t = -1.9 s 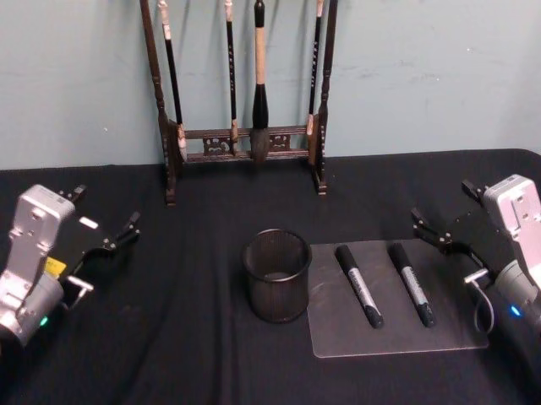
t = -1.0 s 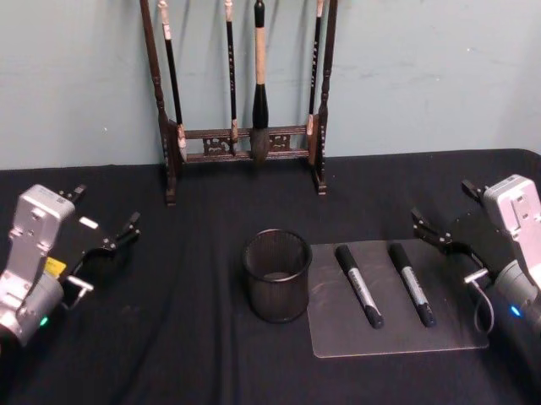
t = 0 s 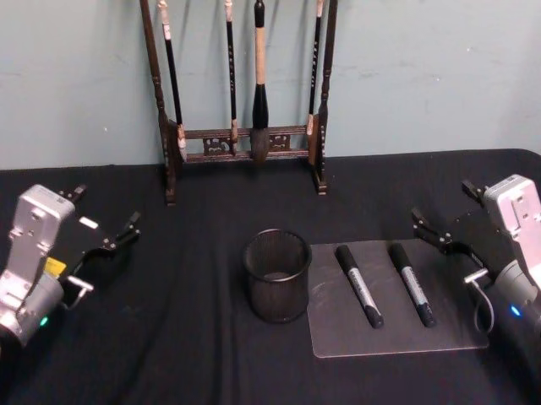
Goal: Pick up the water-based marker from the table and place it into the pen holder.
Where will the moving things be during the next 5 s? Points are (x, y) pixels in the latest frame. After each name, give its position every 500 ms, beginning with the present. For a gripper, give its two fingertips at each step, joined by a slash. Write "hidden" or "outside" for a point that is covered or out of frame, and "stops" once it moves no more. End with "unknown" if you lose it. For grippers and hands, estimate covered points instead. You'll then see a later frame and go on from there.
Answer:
black marker with white label: (412, 284) (412, 284) (412, 284) (412, 284) (412, 284) (412, 284) (412, 284) (412, 284) (412, 282) (412, 270) (409, 221)
robot's right gripper: (418, 214)/(466, 187) (416, 213)/(464, 187) (402, 218)/(447, 197) (397, 235)/(441, 217) (395, 265)/(438, 247) (392, 282)/(435, 264) (390, 289)/(433, 271) (392, 288)/(432, 271) (402, 283)/(422, 275) (409, 278)/(418, 274) (409, 221)/(418, 217)

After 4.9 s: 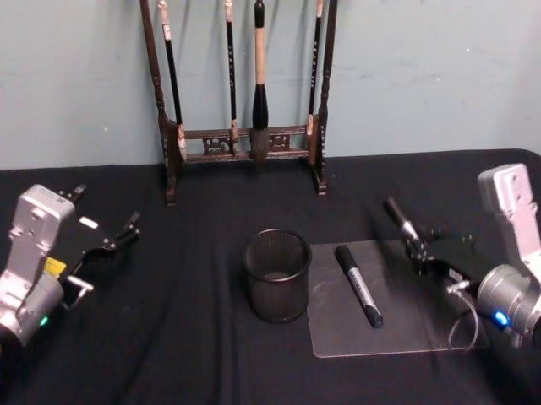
black marker with white label: (412, 234) (397, 170) (333, 158) (284, 165) (258, 192) (250, 214) (251, 220) (264, 254) (267, 262) stops
robot's right gripper: (409, 234)/(418, 230) (393, 173)/(402, 168) (329, 155)/(338, 149) (276, 167)/(284, 161) (252, 198)/(259, 192) (246, 218)/(254, 212) (248, 224)/(255, 218) (242, 225)/(258, 213) (233, 233)/(267, 206) (234, 227)/(271, 199) (270, 188)/(311, 162)

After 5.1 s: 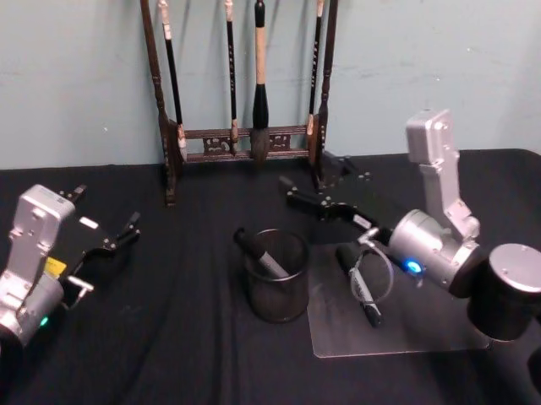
black marker with white label: (359, 286) (359, 286) (359, 286) (359, 286) (359, 286) (359, 286) (359, 286) (359, 286) (359, 286) (361, 272) (364, 250)
robot's right gripper: (284, 184)/(325, 159) (334, 207)/(376, 183) (345, 256)/(385, 231) (345, 288)/(384, 262) (343, 298)/(381, 271) (340, 293)/(378, 267) (338, 295)/(376, 269) (338, 295)/(376, 269) (345, 290)/(368, 274) (354, 285)/(362, 279) (356, 272)/(364, 267)

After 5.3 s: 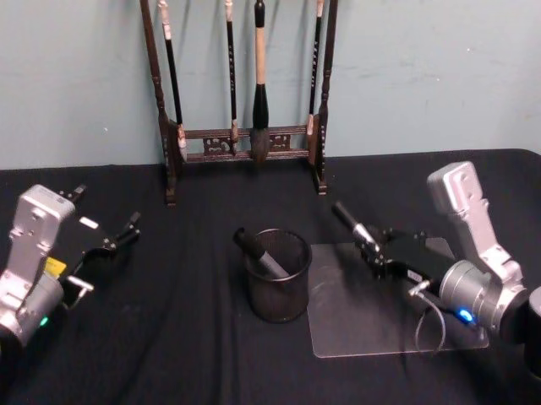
black marker with white label: (365, 236) (358, 198) (340, 173) (306, 166) (276, 183) (259, 205) (257, 212) (259, 222) (266, 258) stops
robot's right gripper: (362, 241)/(370, 236) (364, 192)/(372, 187) (339, 172)/(347, 166) (300, 170)/(309, 165) (270, 187)/(277, 181) (256, 210)/(263, 205) (255, 217)/(263, 212) (255, 218)/(263, 212) (244, 224)/(271, 204) (240, 228)/(276, 201) (253, 205)/(291, 179)

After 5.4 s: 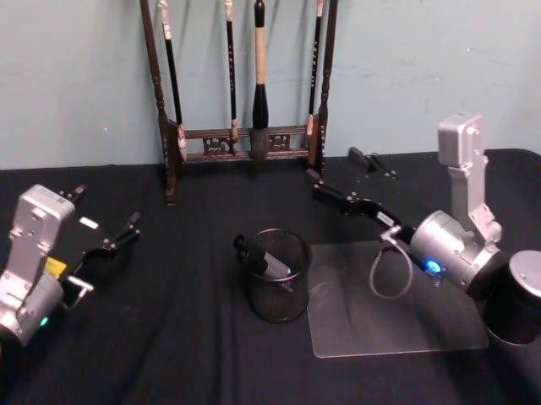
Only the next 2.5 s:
robot's right gripper: (307, 177)/(348, 155) (352, 196)/(396, 175) (356, 222)/(400, 201) stops

